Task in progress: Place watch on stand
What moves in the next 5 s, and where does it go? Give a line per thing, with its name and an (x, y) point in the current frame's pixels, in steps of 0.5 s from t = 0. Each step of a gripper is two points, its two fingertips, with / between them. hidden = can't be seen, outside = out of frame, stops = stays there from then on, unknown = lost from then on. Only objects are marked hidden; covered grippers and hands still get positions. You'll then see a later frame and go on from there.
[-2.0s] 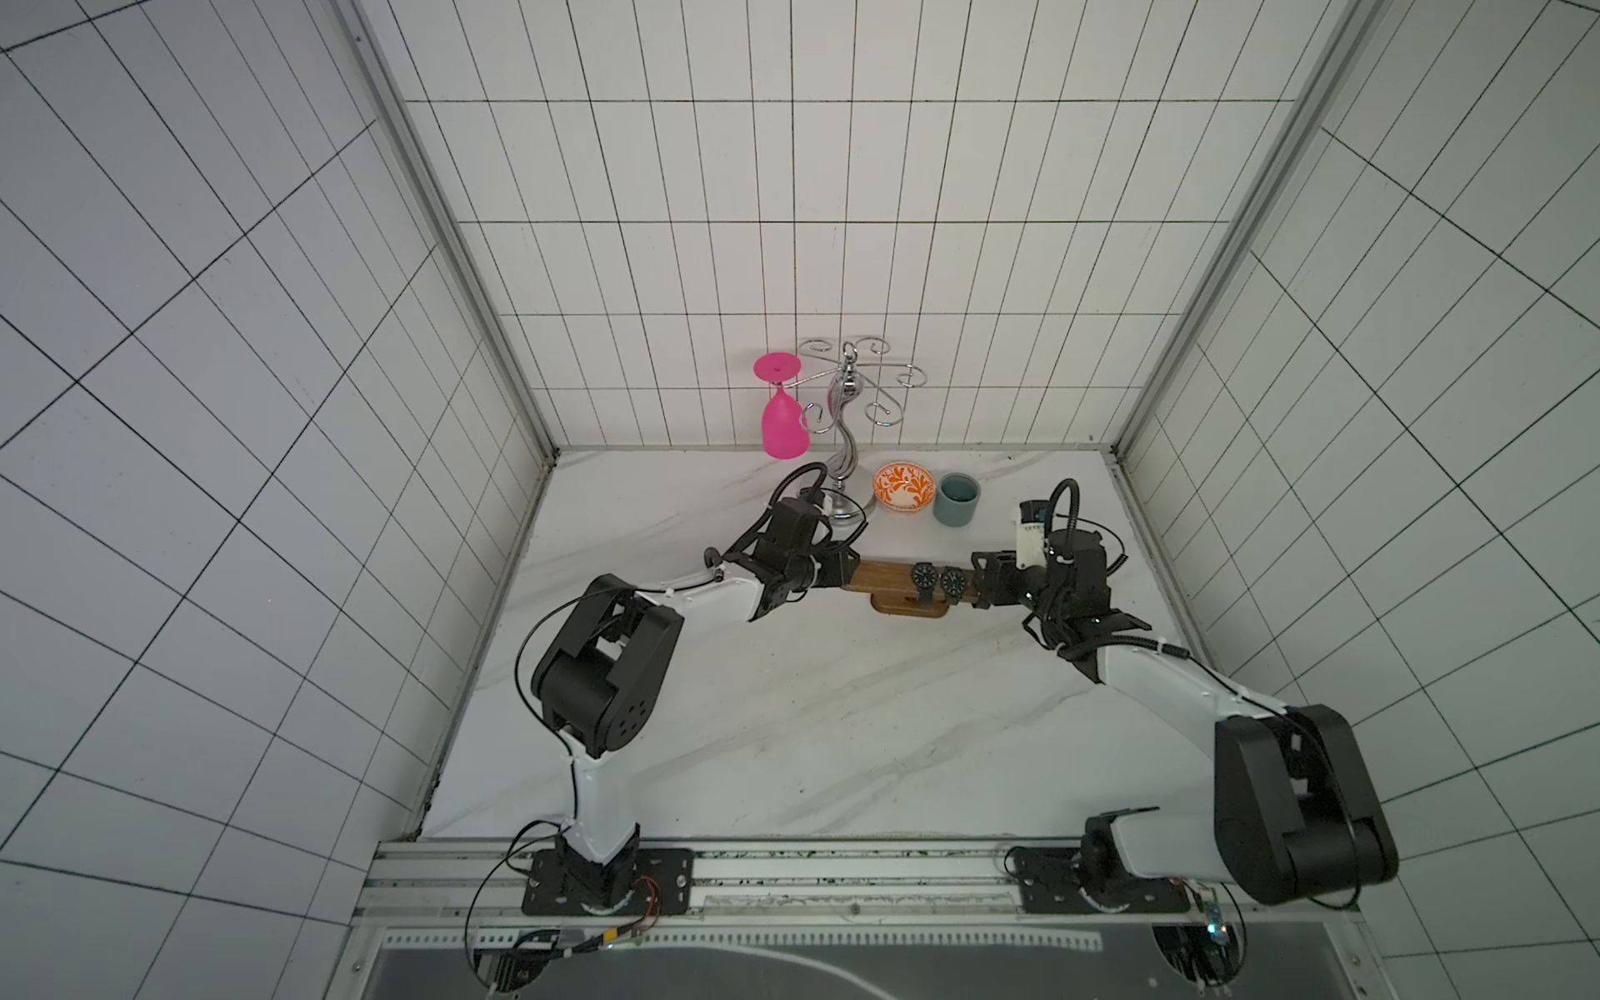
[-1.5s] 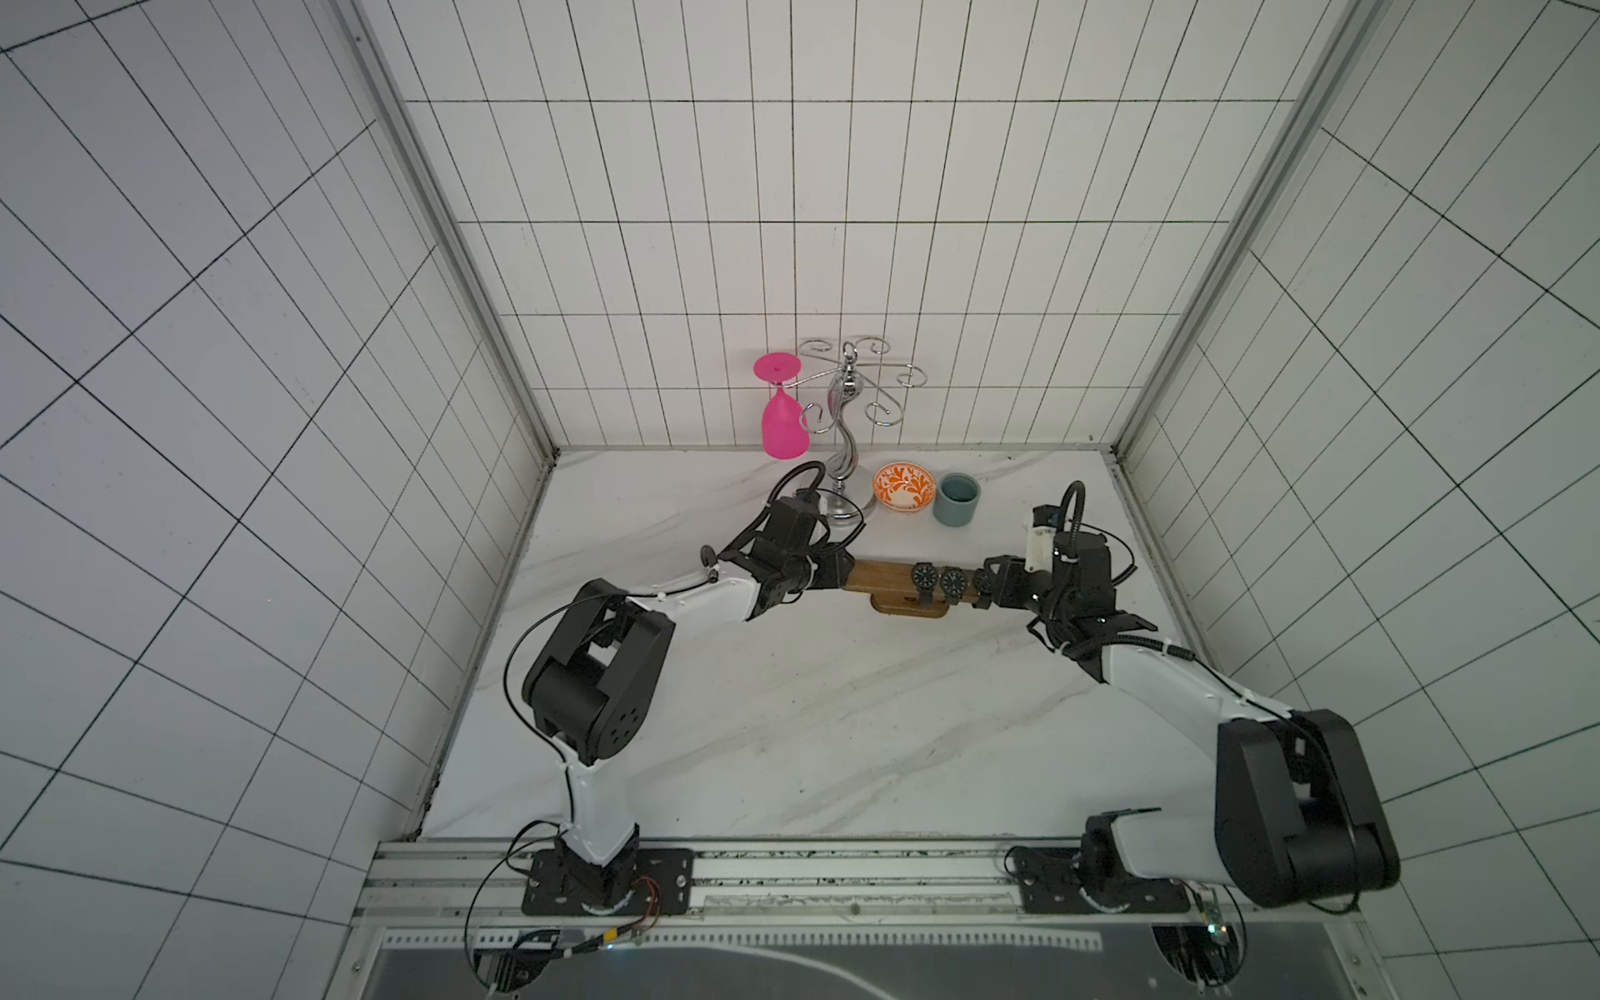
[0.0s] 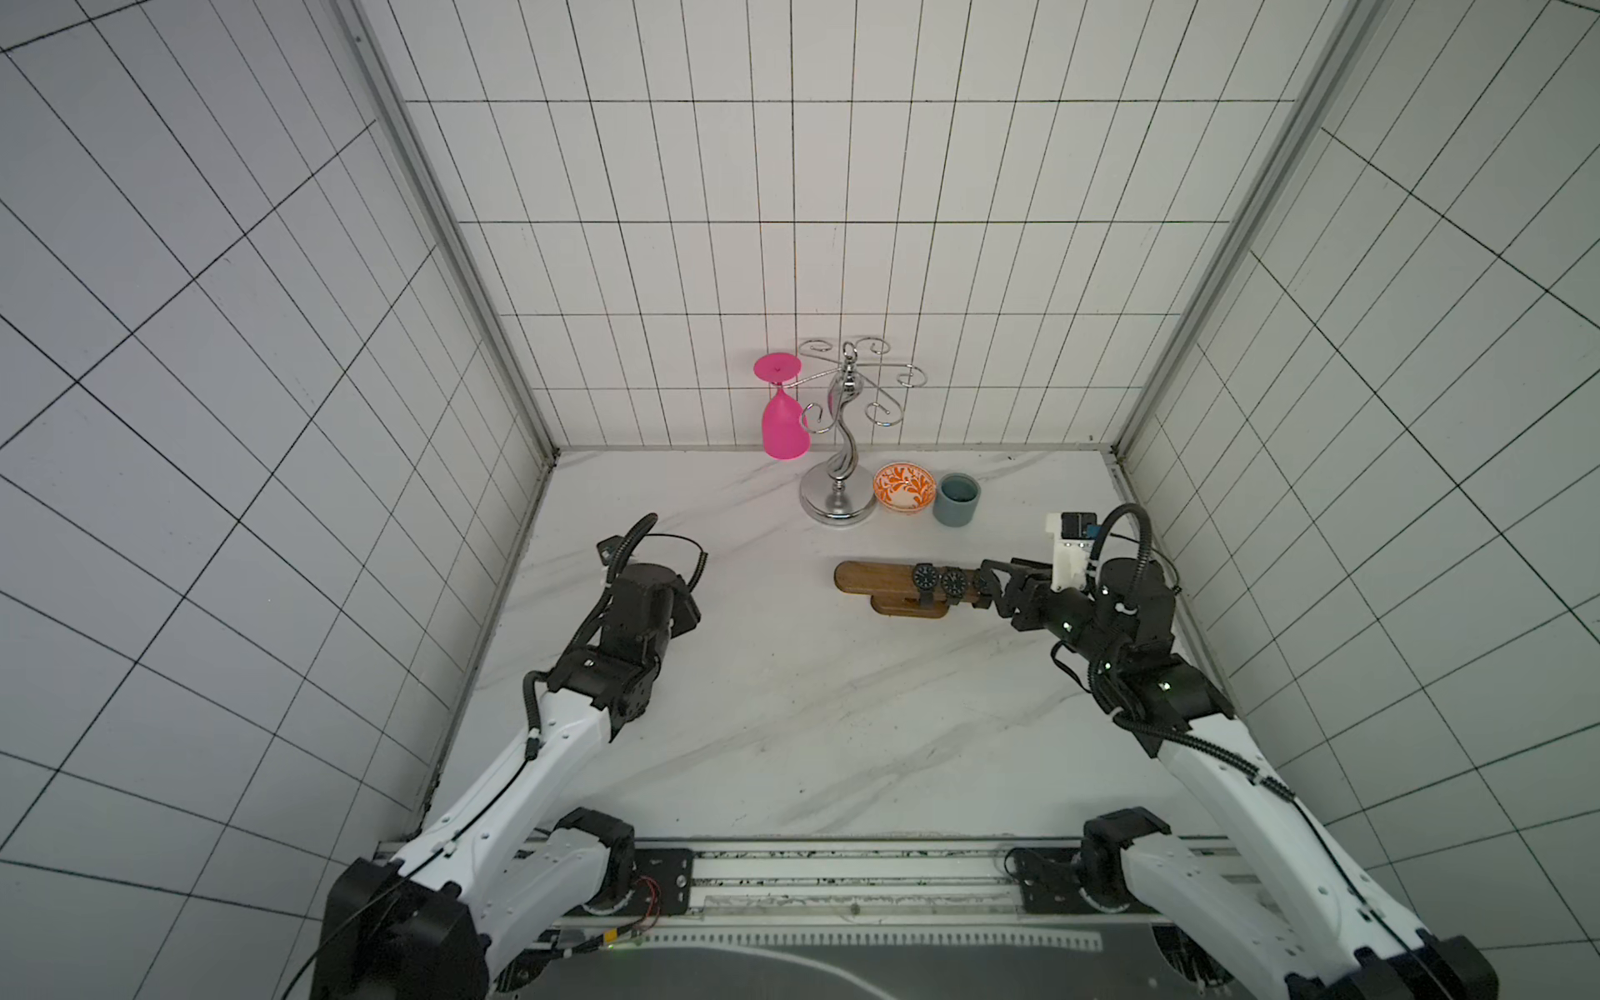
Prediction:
black wristwatch: hidden (644, 632) (658, 629) (672, 627) (707, 630) (799, 651) (828, 662) (842, 662) (862, 643) (863, 629) (860, 625)
robot's left gripper: (642, 601)/(681, 584) (609, 655)/(643, 631) (629, 647)/(652, 630) (643, 641)/(653, 635) (711, 603)/(720, 601) (802, 607)/(813, 609) (818, 616)/(829, 618) (833, 622)/(844, 626) (830, 618)/(873, 634) (821, 617)/(866, 637) (834, 625)/(869, 643)
robot's right gripper: (981, 564)/(1008, 563) (941, 593)/(967, 588) (931, 600)/(957, 594) (921, 608)/(947, 601) (904, 623)/(930, 615) (867, 648)/(893, 635) (864, 647)/(884, 638) (870, 641)/(881, 637) (881, 634)/(885, 633) (886, 620)/(889, 619) (881, 615)/(884, 614)

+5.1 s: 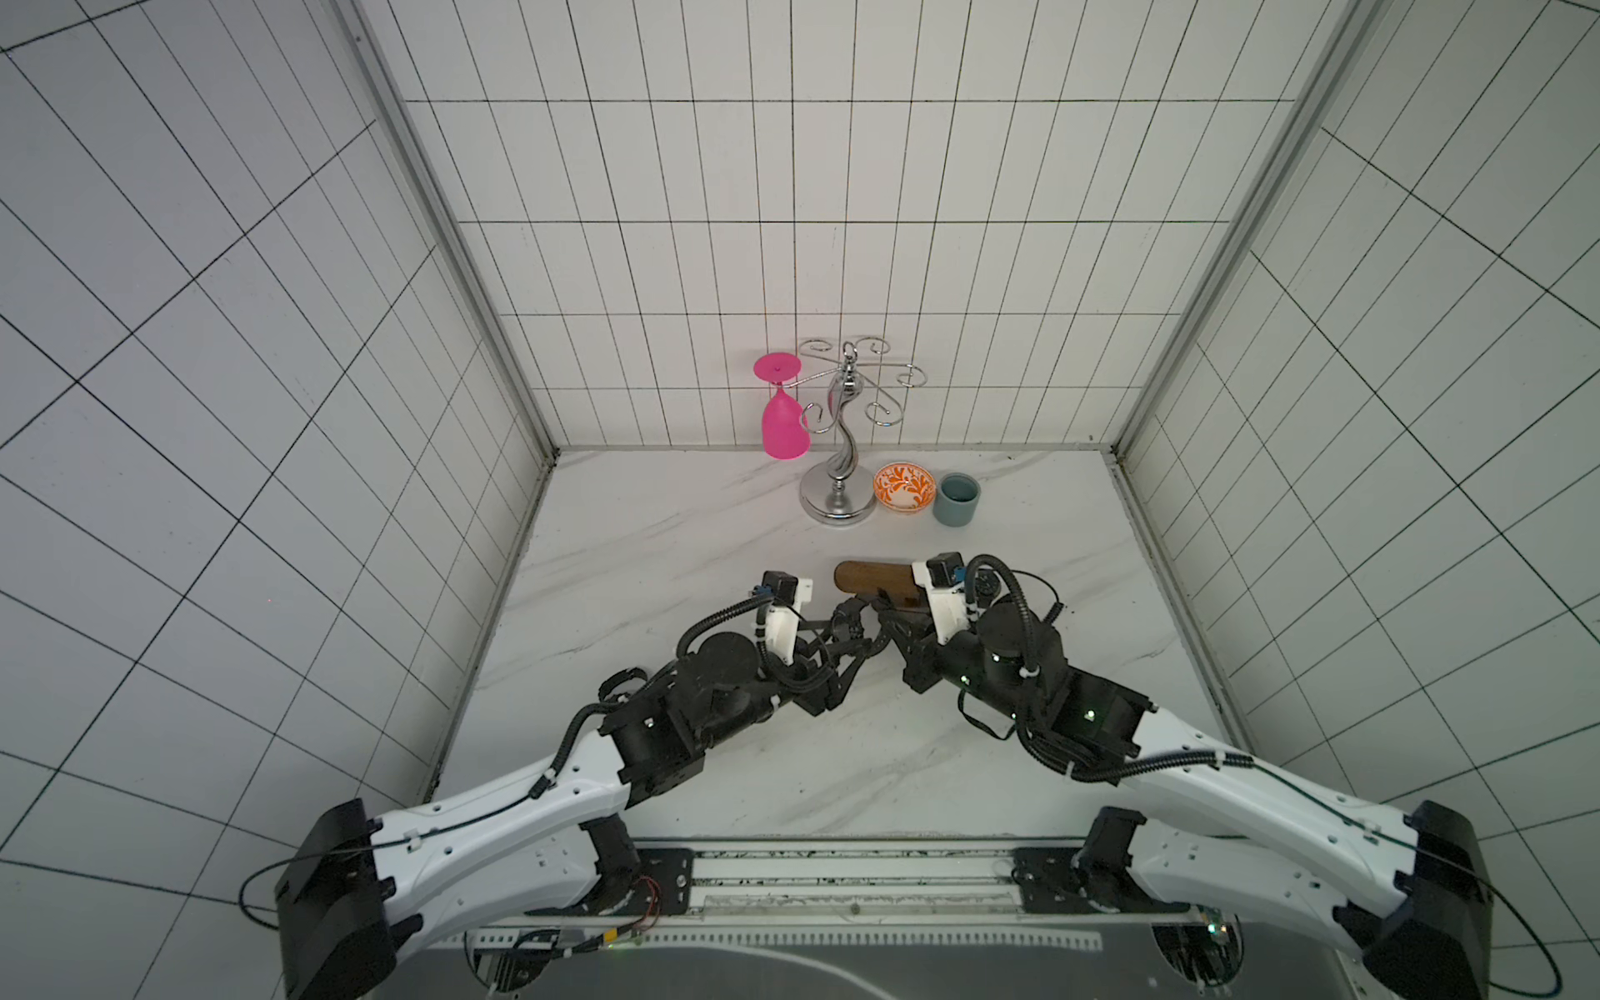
black wristwatch: (860, 625) (858, 625) (856, 624) (845, 612) (819, 583) (812, 571) (826, 571) (853, 575) (872, 578) (888, 580) (892, 580)
robot's left gripper: (835, 625)/(869, 642) (839, 624)/(865, 636) (838, 620)/(869, 635) (838, 621)/(864, 633) (788, 581)/(819, 586) (790, 569)/(821, 573) (805, 568)/(834, 573) (830, 567)/(860, 574) (846, 570)/(875, 579) (865, 572)/(893, 582) (876, 574)/(907, 585)
robot's right gripper: (881, 615)/(883, 614) (879, 614)/(882, 612) (876, 614)/(878, 612) (873, 617)/(882, 611) (936, 584)/(978, 579) (999, 561)/(1044, 573) (1009, 562)/(1048, 579) (995, 562)/(1029, 579) (981, 568)/(1013, 584) stops

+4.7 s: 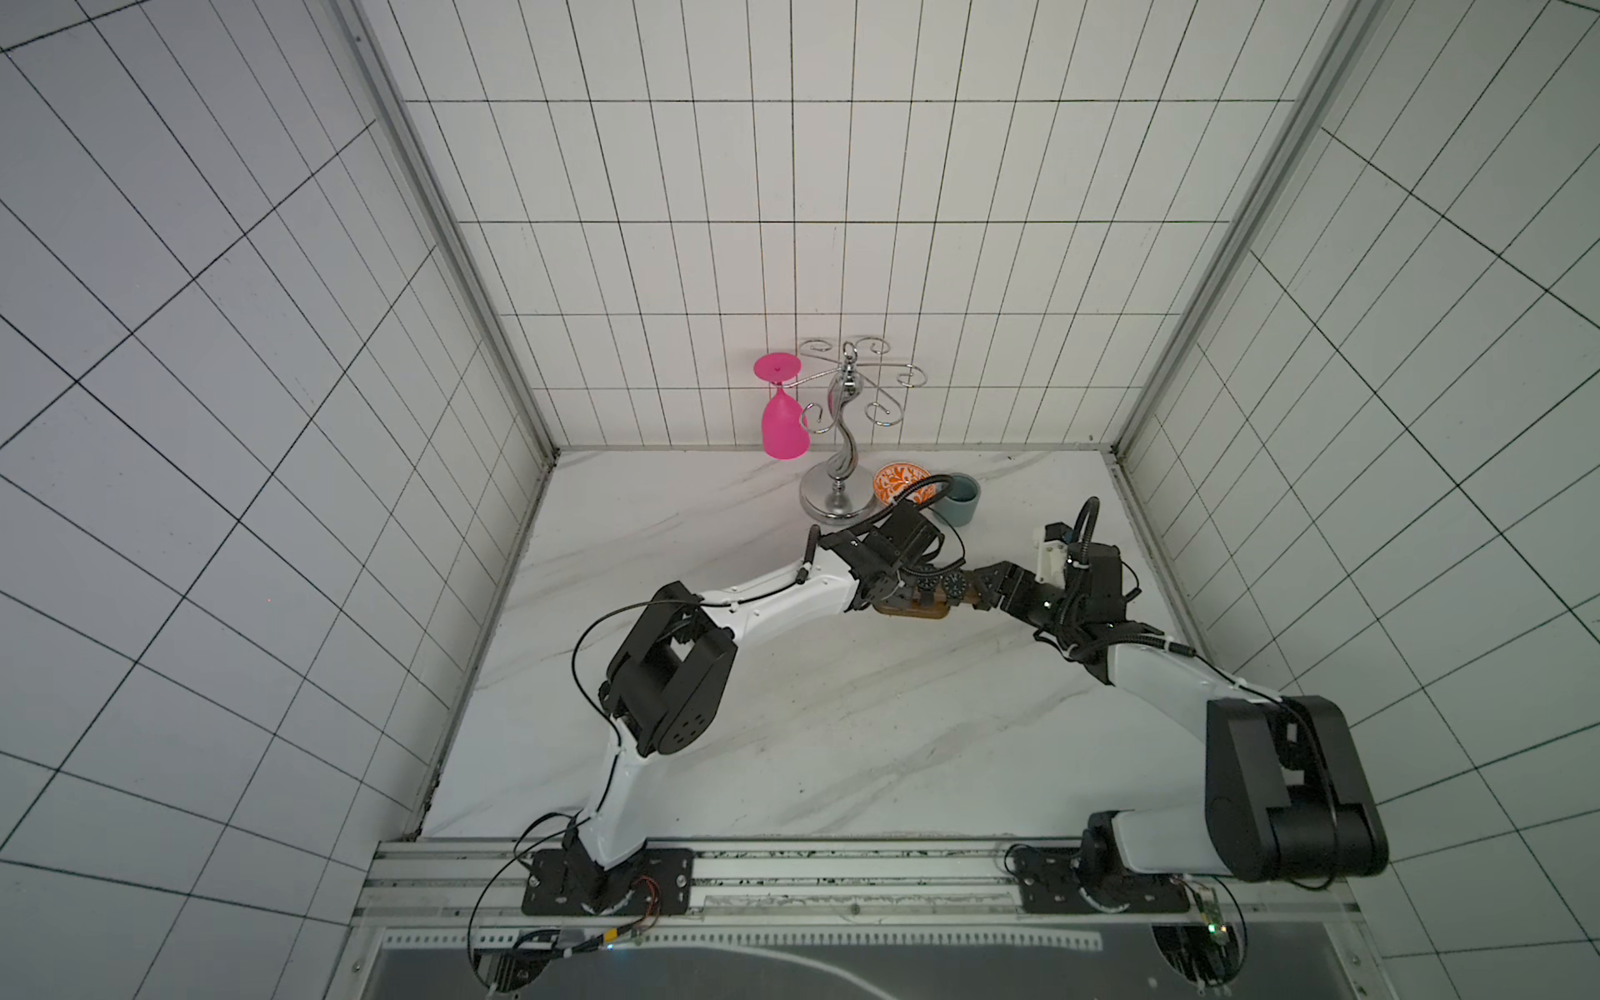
black wristwatch: hidden hidden hidden hidden hidden (625, 695) (635, 691) (659, 683) (695, 672) (743, 667) (798, 667)
robot's left gripper: (873, 573)/(902, 583) (877, 575)/(911, 587) (832, 567)/(876, 579) (633, 606)/(688, 592) (591, 677)/(643, 644) (588, 717)/(632, 676) (608, 709)/(640, 681) (625, 688)/(638, 678) (656, 673)/(668, 667) (748, 617)/(761, 616) (797, 614)/(811, 616)
robot's right gripper: (973, 574)/(1001, 587) (972, 574)/(1001, 588) (981, 560)/(1013, 574) (962, 563)/(996, 570) (931, 580)/(965, 584) (932, 580)/(967, 584) (934, 580)/(969, 584) (941, 585)/(976, 589) (927, 601)/(962, 603) (872, 651)/(905, 644) (850, 657)/(876, 651)

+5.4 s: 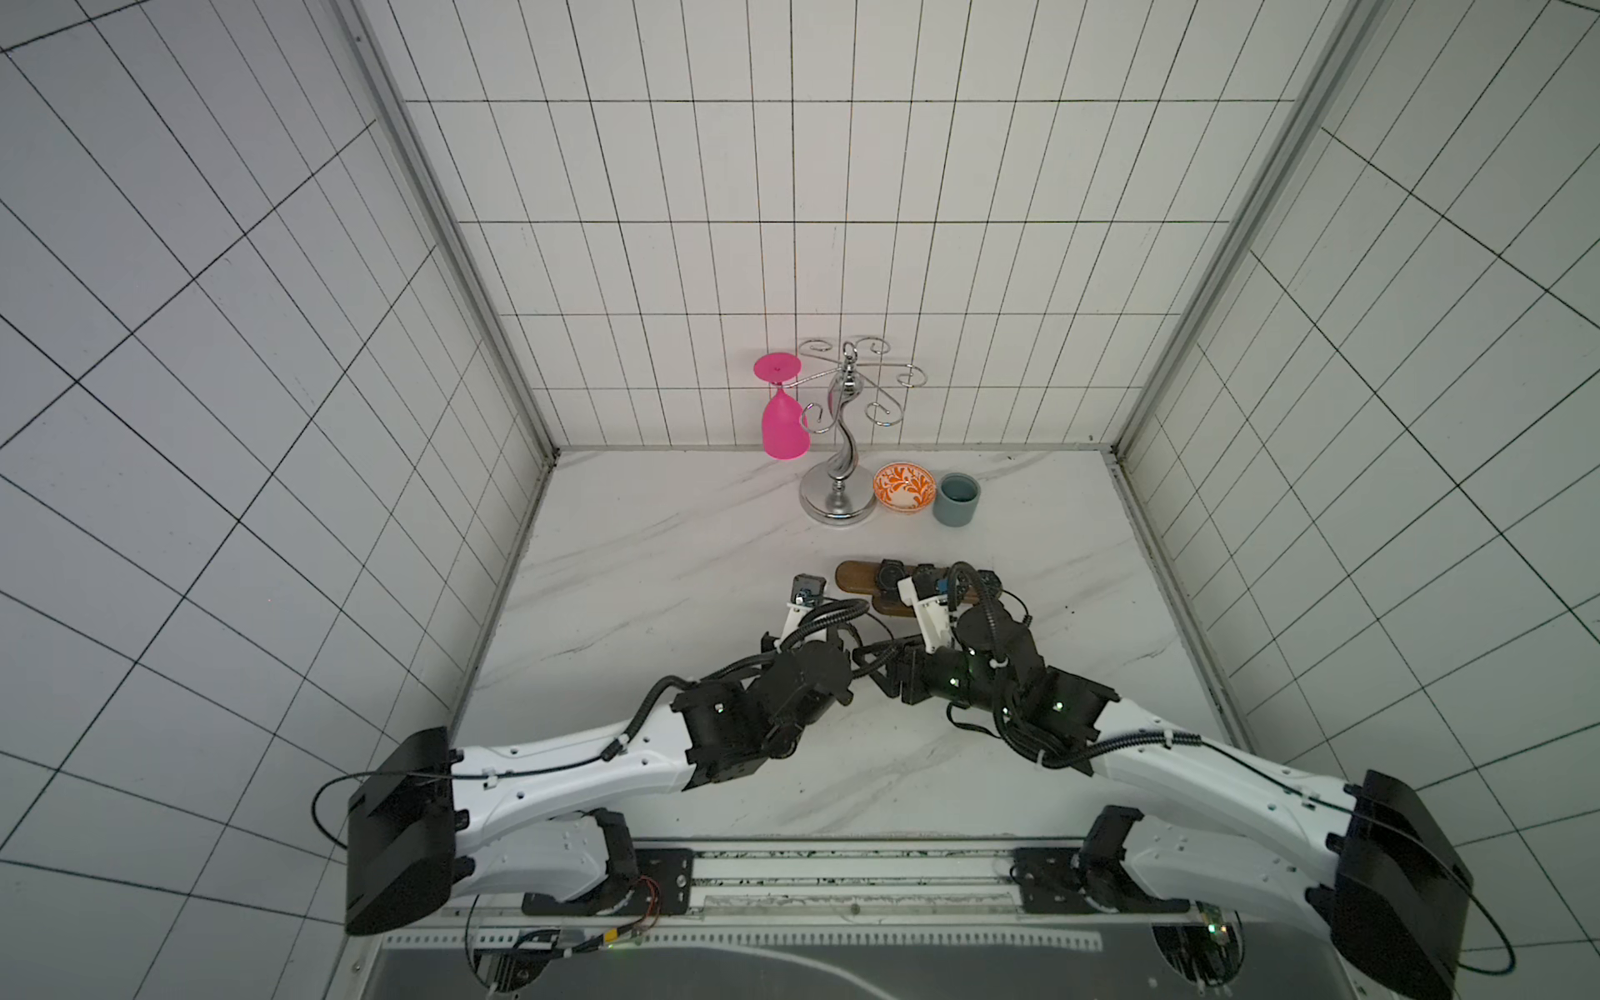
black wristwatch: (843, 667) (858, 665) (864, 649) (867, 636) (869, 625) (862, 623) (855, 627) (851, 627) (835, 612) (808, 580) (824, 575)
robot's left gripper: (820, 619)/(834, 622) (833, 620)/(847, 624) (837, 616)/(863, 624) (808, 605)/(859, 619) (825, 616)/(875, 637) (816, 613)/(866, 634) (823, 618)/(869, 636) (834, 620)/(863, 632) (803, 601)/(835, 608) (782, 562)/(815, 567) (801, 556)/(832, 562)
robot's right gripper: (852, 655)/(871, 651) (861, 654)/(863, 653) (871, 646)/(873, 645) (884, 625)/(887, 624) (882, 609)/(884, 608) (880, 609)/(882, 608) (871, 619)/(873, 617) (870, 620)/(872, 619) (888, 619)/(926, 603) (987, 583)/(1035, 590) (1009, 569)/(1048, 587)

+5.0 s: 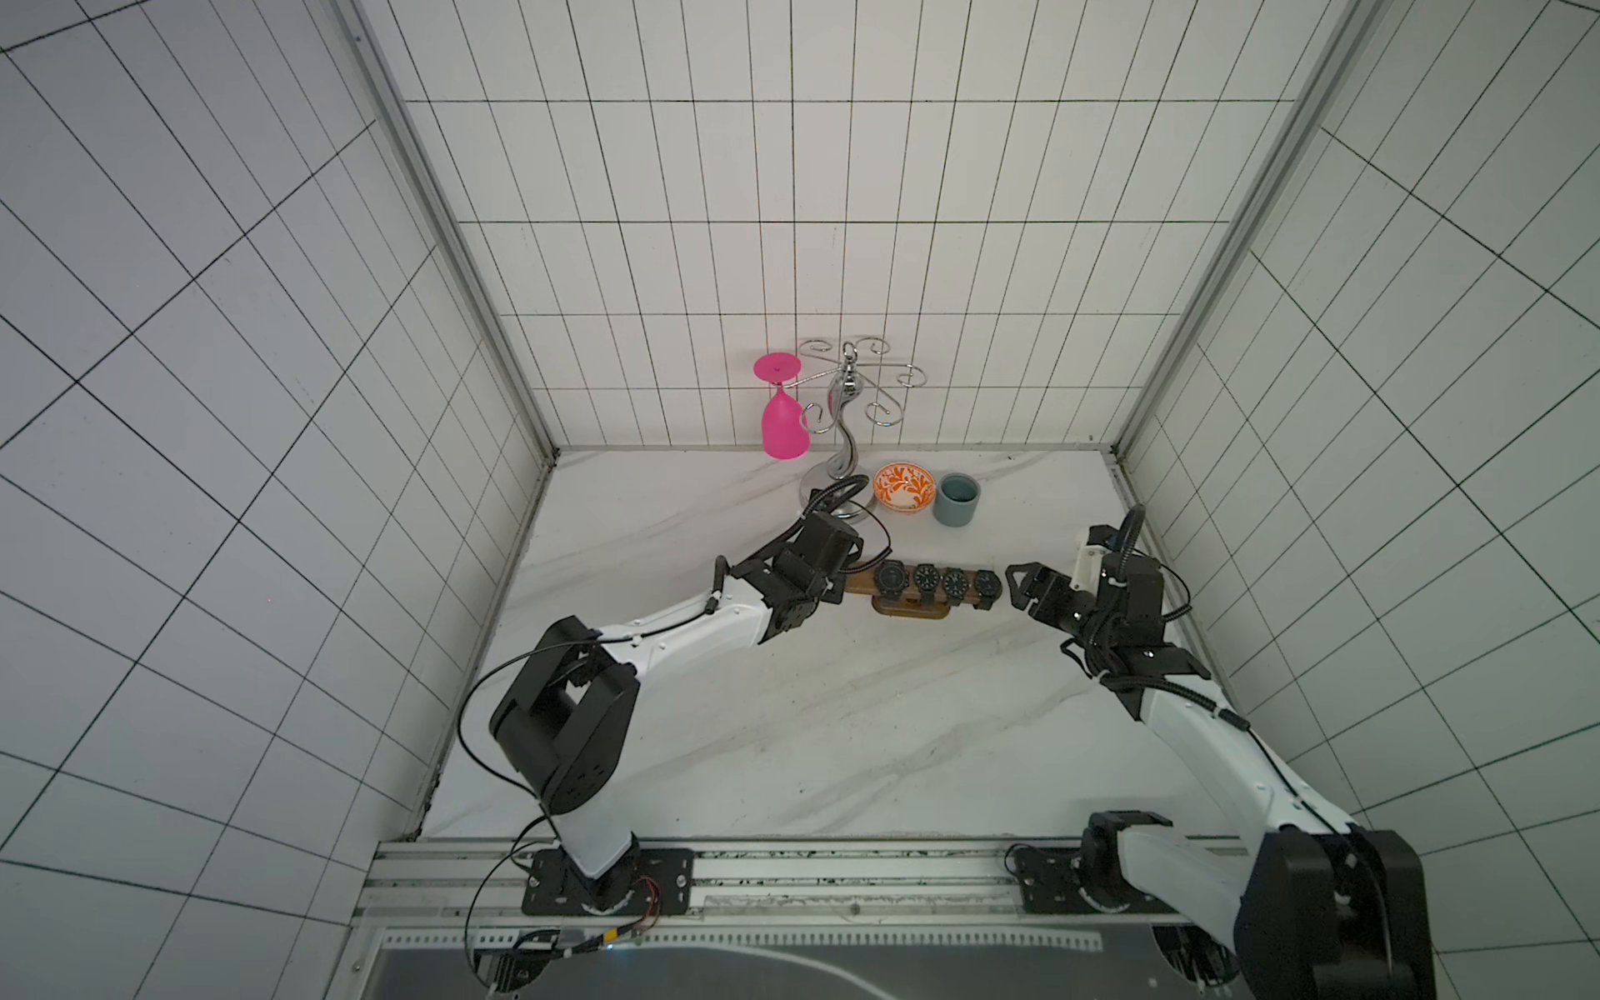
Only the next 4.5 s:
black wristwatch: (825, 575) (850, 577) stops
robot's left gripper: (802, 556)/(833, 563) (821, 561)/(851, 568) (836, 565)/(866, 574) (841, 567)/(874, 577) (844, 568)/(876, 577) (815, 560)/(852, 567) (647, 565)/(698, 553) (602, 581)/(662, 567) (621, 578)/(680, 575) (619, 568)/(679, 564)
robot's right gripper: (1009, 569)/(1048, 587) (997, 565)/(1032, 583) (983, 571)/(1014, 589) (976, 573)/(1008, 590) (977, 573)/(1009, 590) (993, 569)/(1029, 586) (1046, 535)/(1102, 557) (1067, 555)/(1131, 579) (1061, 563)/(1125, 582) (1056, 574)/(1119, 591)

